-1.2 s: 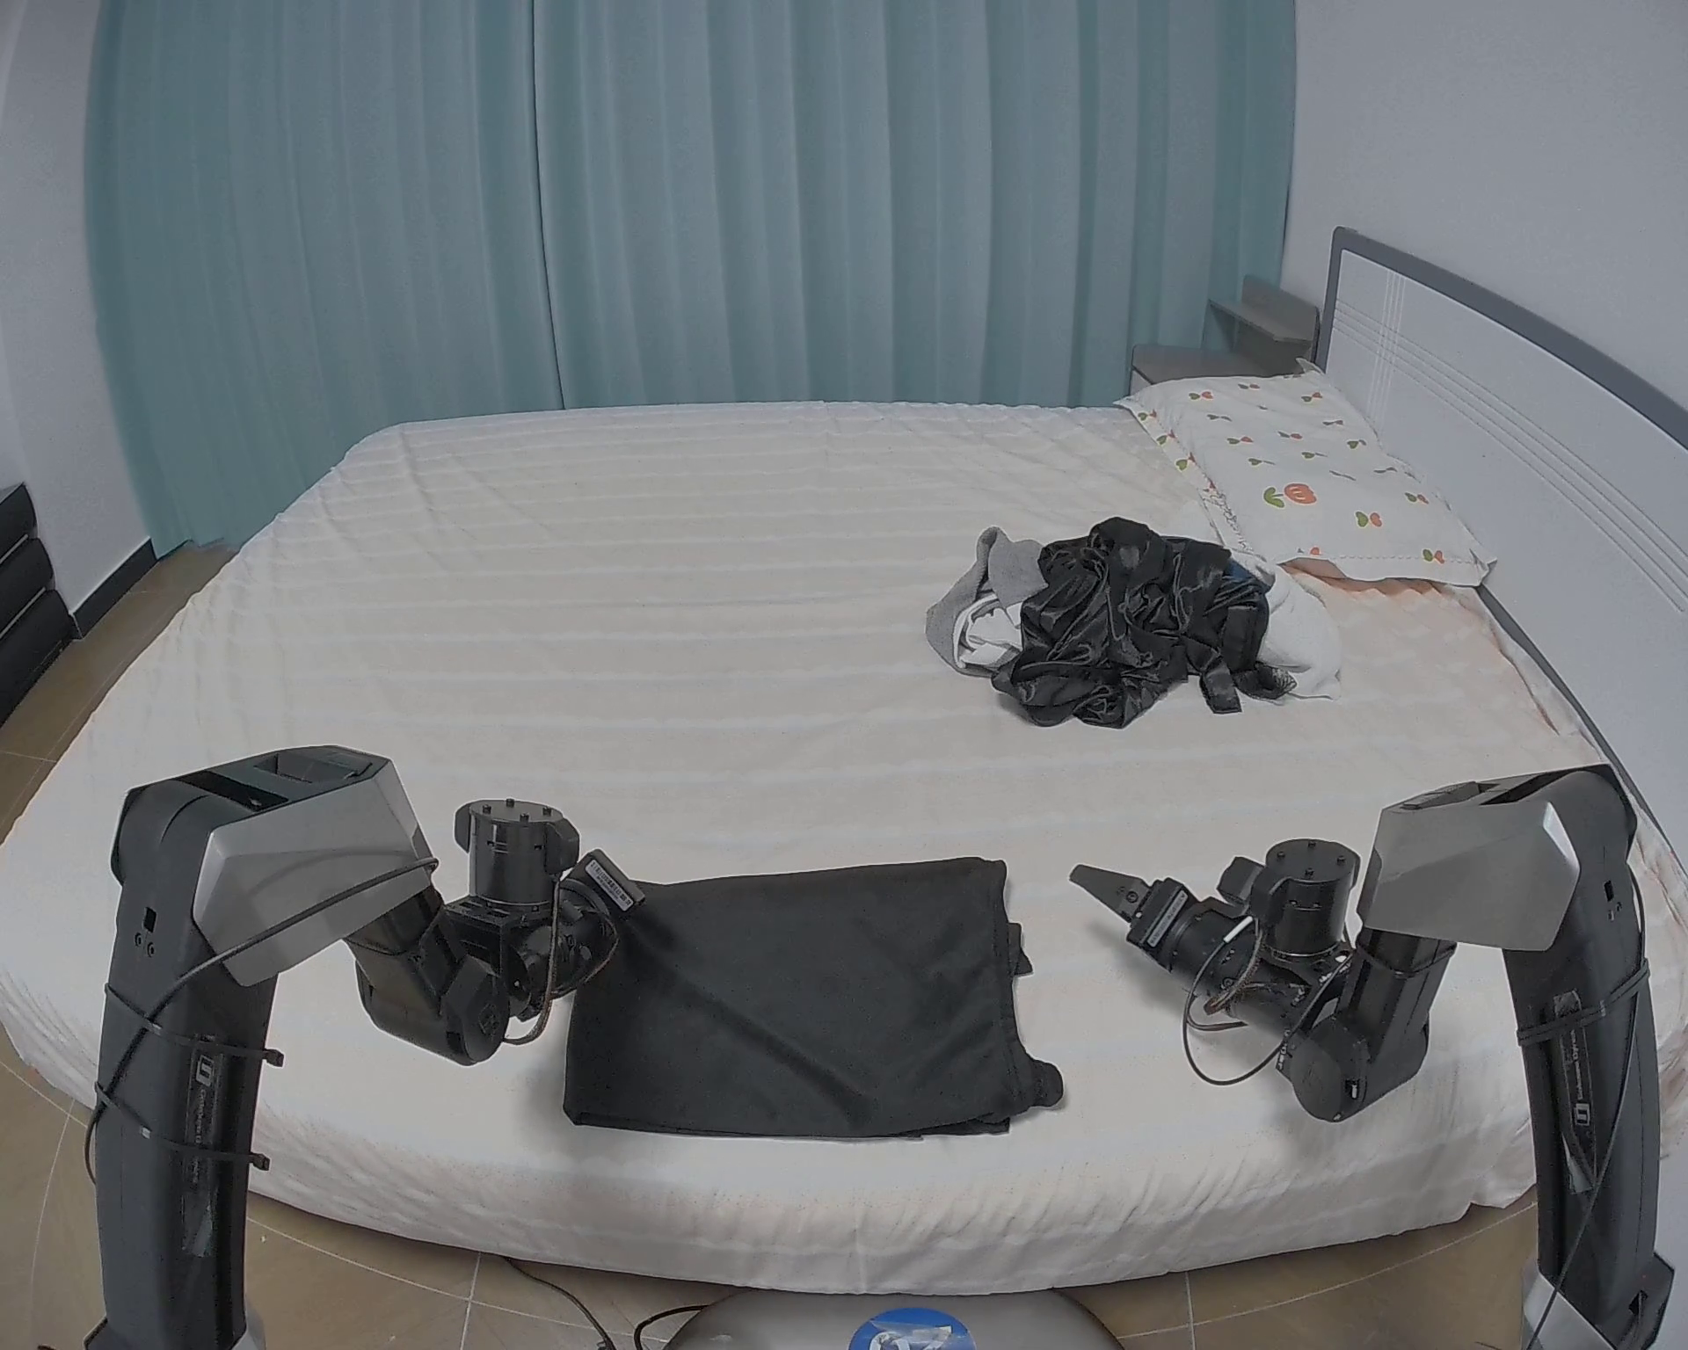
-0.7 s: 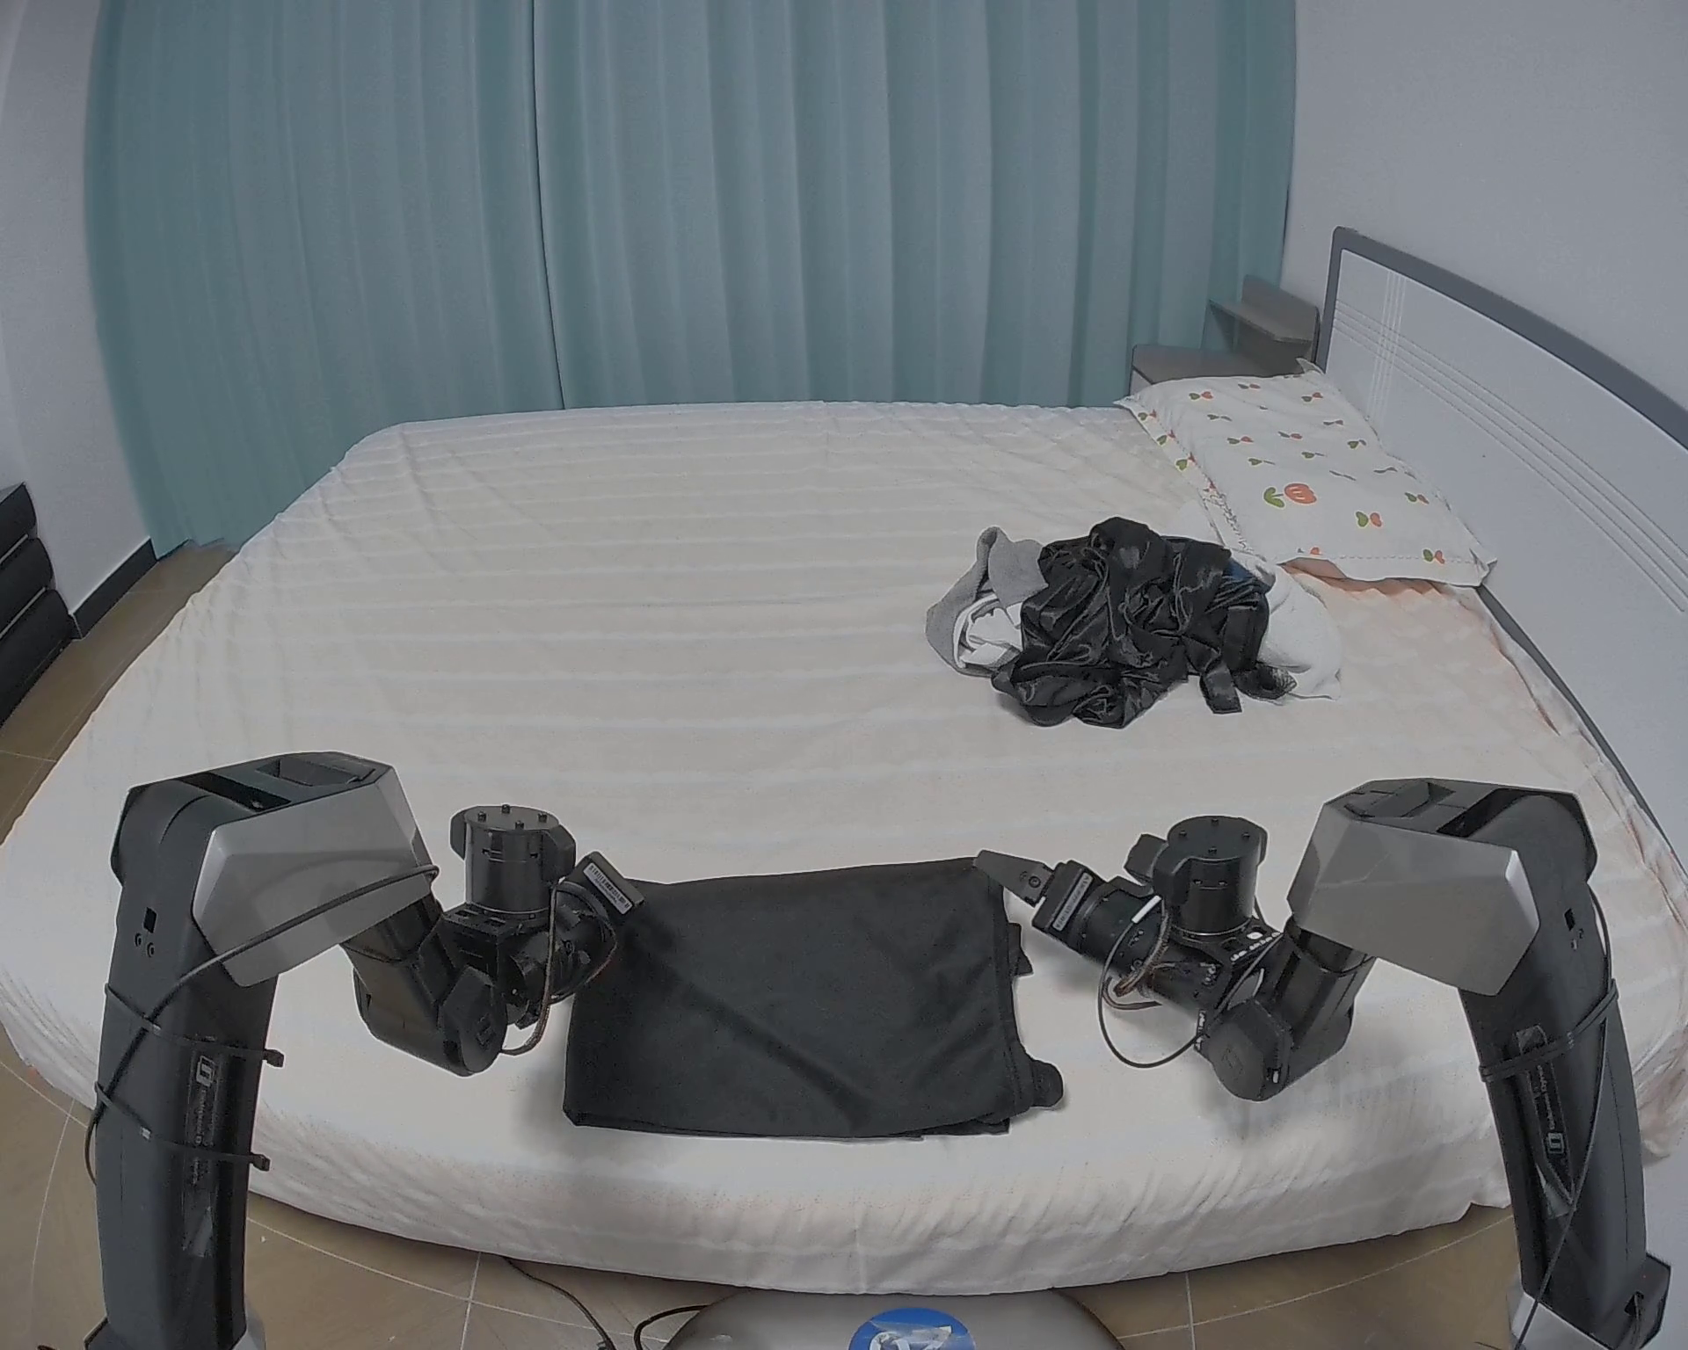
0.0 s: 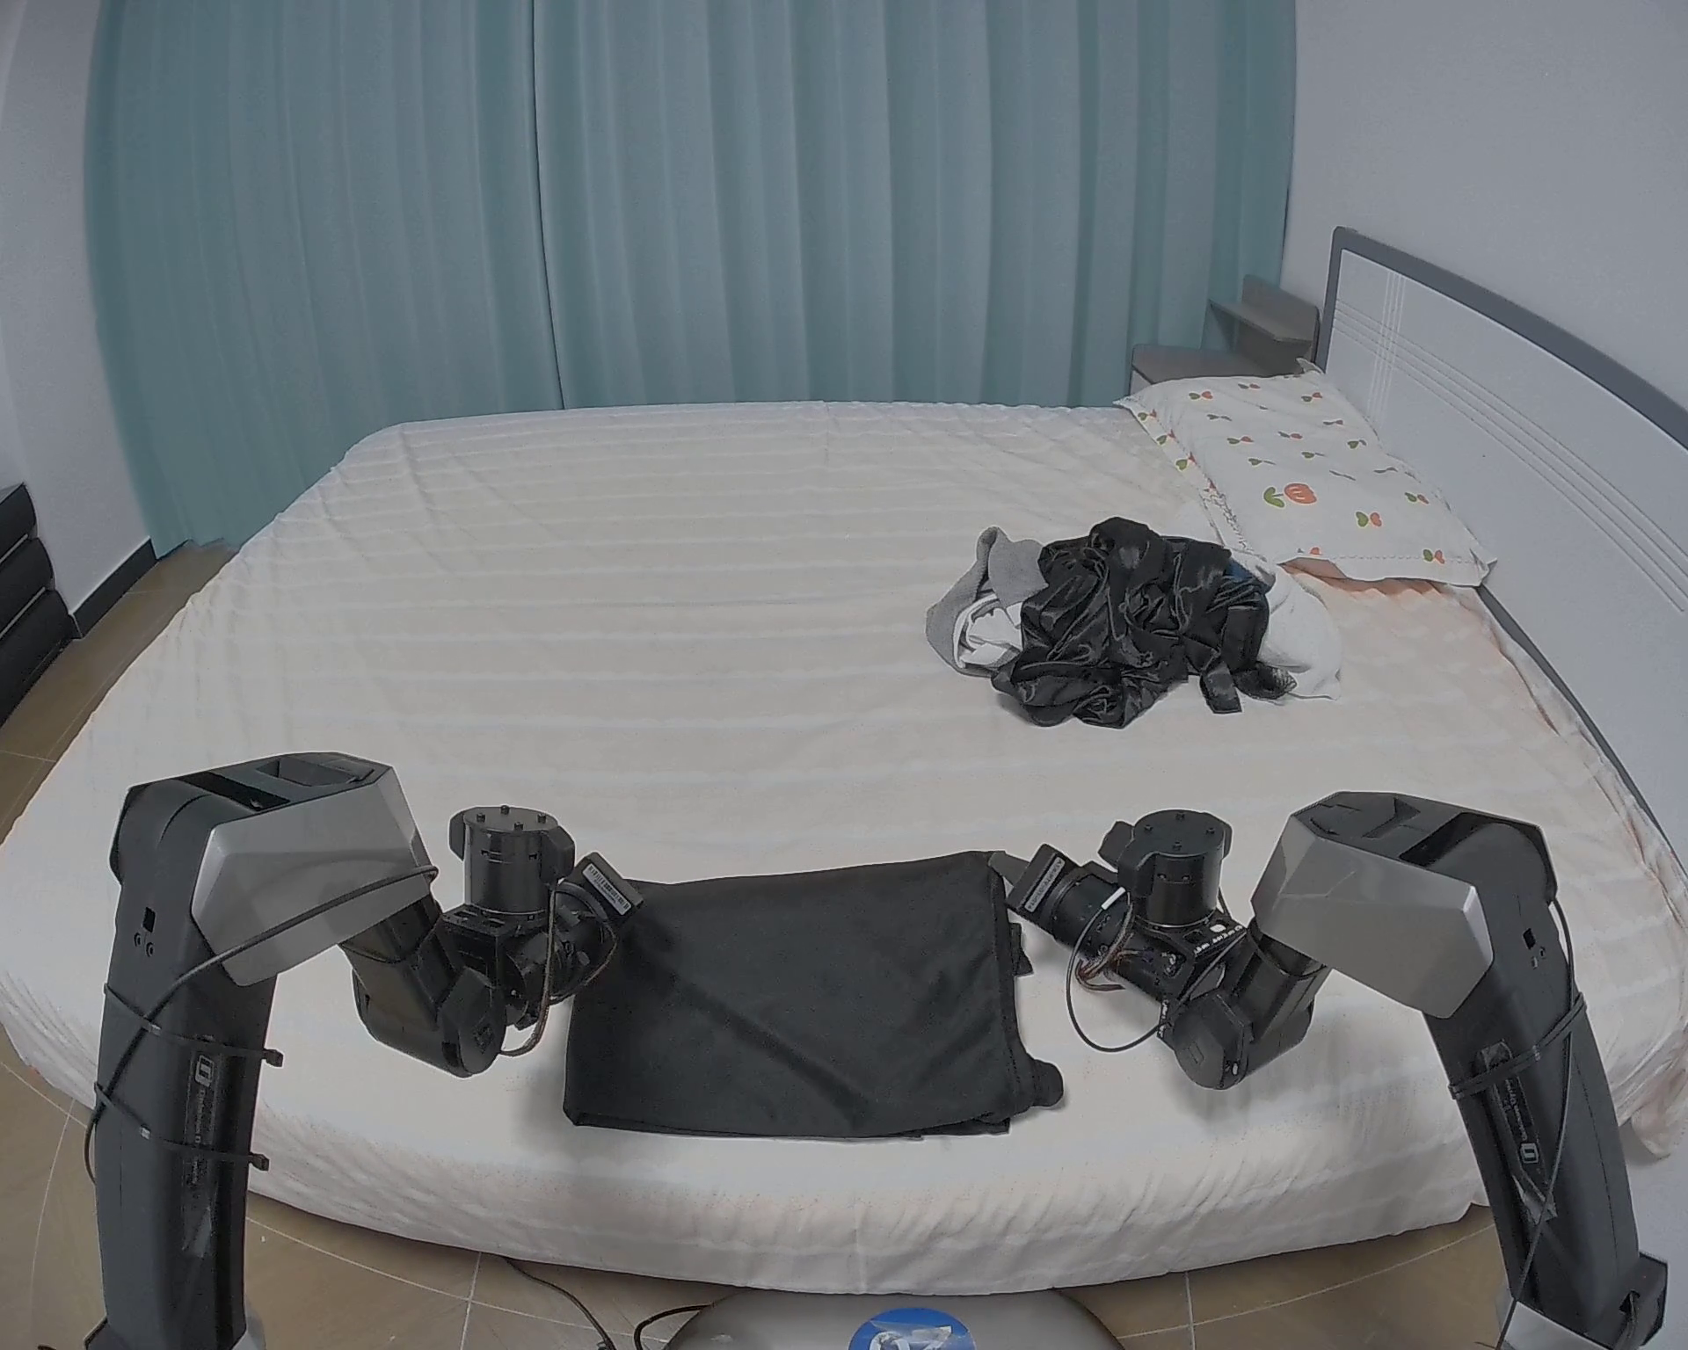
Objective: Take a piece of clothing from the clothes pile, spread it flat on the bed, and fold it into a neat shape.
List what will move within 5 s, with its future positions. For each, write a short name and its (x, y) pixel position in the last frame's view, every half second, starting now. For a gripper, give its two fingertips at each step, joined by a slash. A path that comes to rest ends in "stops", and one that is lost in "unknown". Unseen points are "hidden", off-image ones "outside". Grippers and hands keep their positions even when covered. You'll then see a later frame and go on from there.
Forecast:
robot's left gripper: (614, 893)/(619, 888) (614, 894)/(619, 889) (583, 926)/(651, 853) (580, 948)/(642, 873) (560, 981)/(641, 936) (574, 991)/(659, 952) (611, 977)/(617, 974) (597, 968)/(602, 965) (593, 962)/(598, 958) (584, 966)/(589, 963) (575, 961)/(580, 958)
robot's right gripper: (1006, 843)/(1010, 845) (1020, 832)/(1025, 835) (1020, 823)/(1085, 870) (1101, 900)/(1167, 951) (1108, 940)/(1175, 989) (1106, 945)/(1173, 994) (1105, 945)/(1172, 994) (1111, 948)/(1178, 997) stops

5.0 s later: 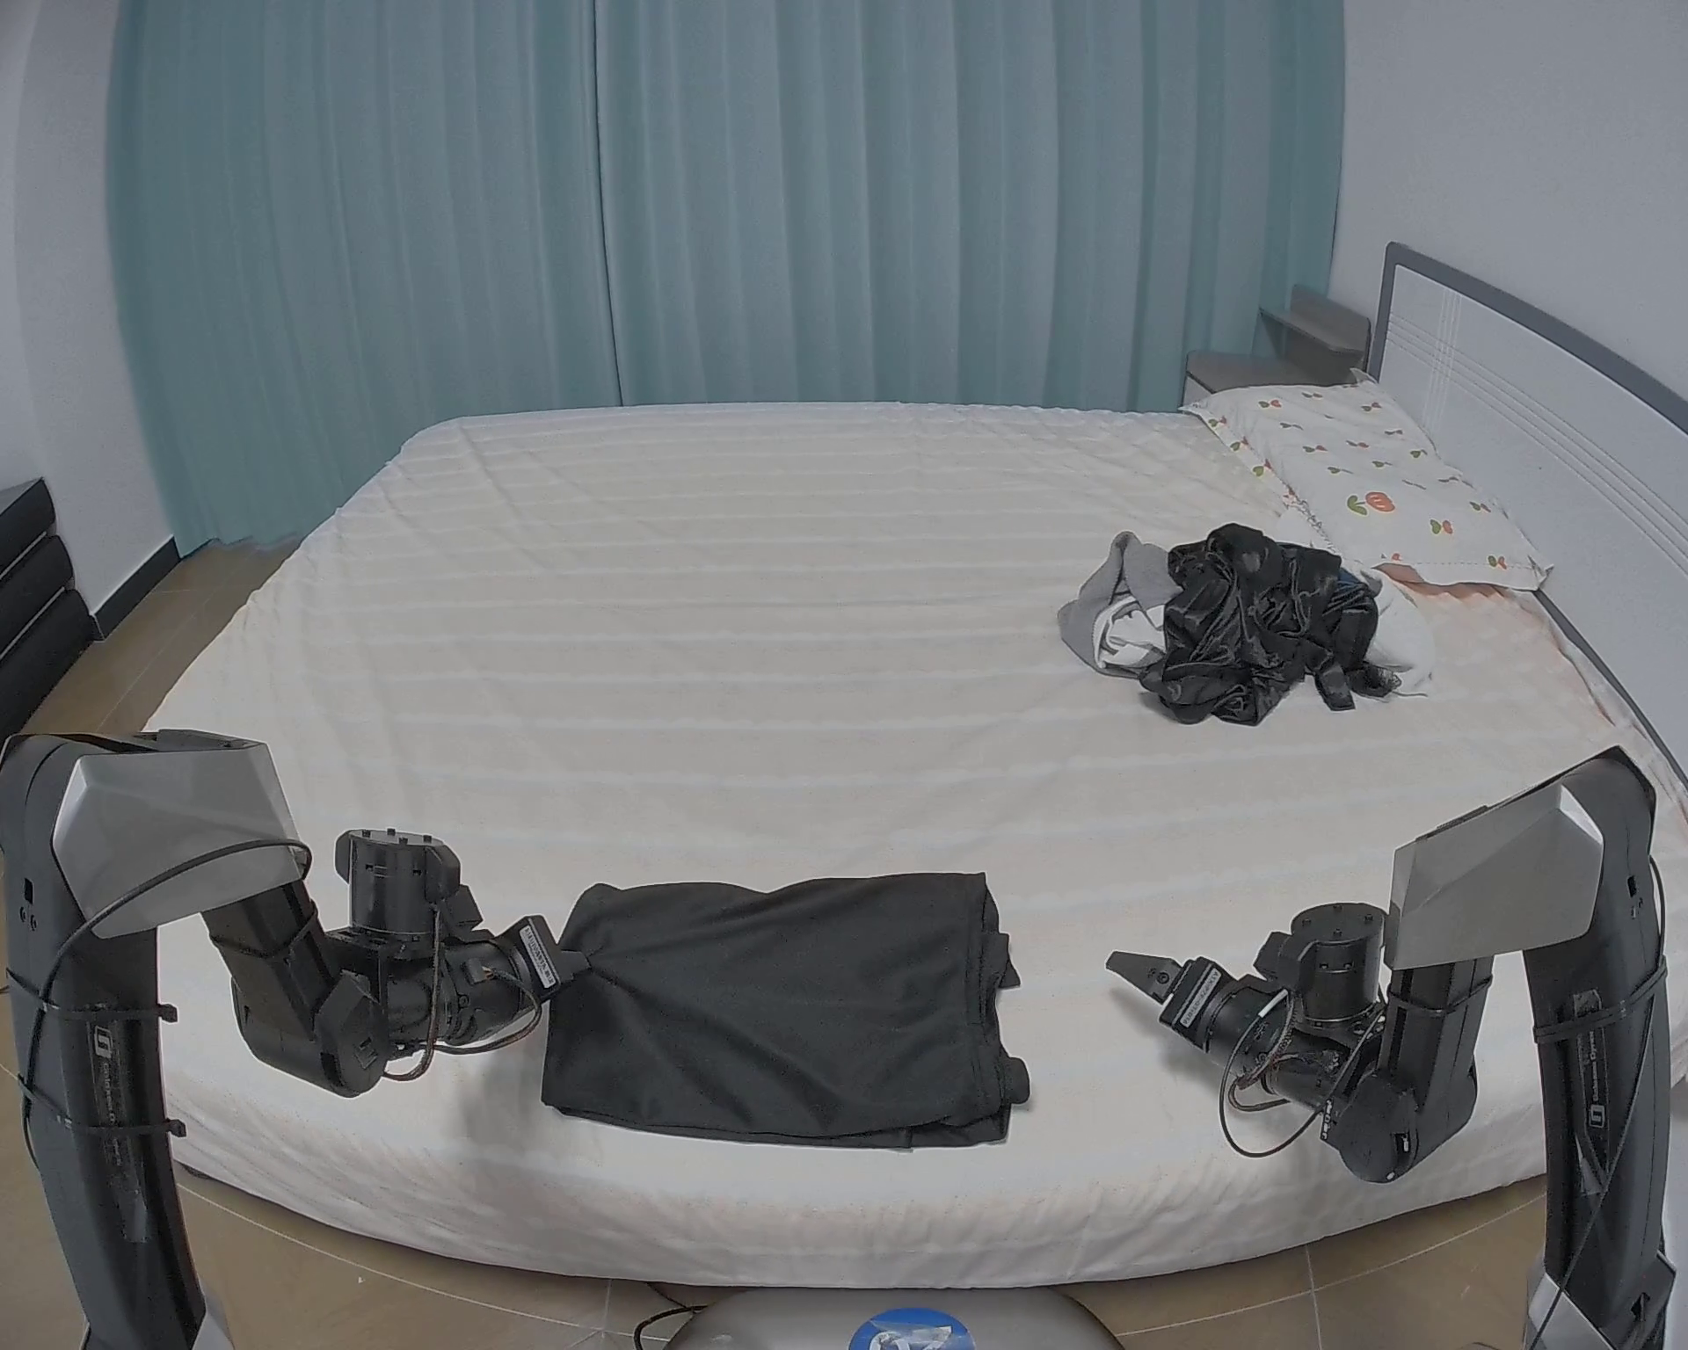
robot's left gripper: (575, 961)/(580, 958) (571, 964)/(576, 961) (571, 973)/(576, 969) (542, 993)/(612, 949) (549, 971)/(620, 908) (443, 866)/(504, 787) (258, 796)/(321, 717) (168, 895)/(234, 854) (122, 1026)/(204, 1066) (189, 1167)/(280, 1291) (199, 1188)/(296, 1327)
robot's right gripper: (1117, 951)/(1183, 1002) (1116, 952)/(1182, 1004) (1115, 952)/(1181, 1004) (1113, 955)/(1179, 1006) (1109, 955)/(1176, 1006) (1186, 825)/(1247, 885) (1343, 784)/(1418, 813) (1476, 971)/(1561, 943) (1548, 1125)/(1639, 1042) (1579, 1156)/(1672, 1053) (1565, 1154)/(1663, 1078)

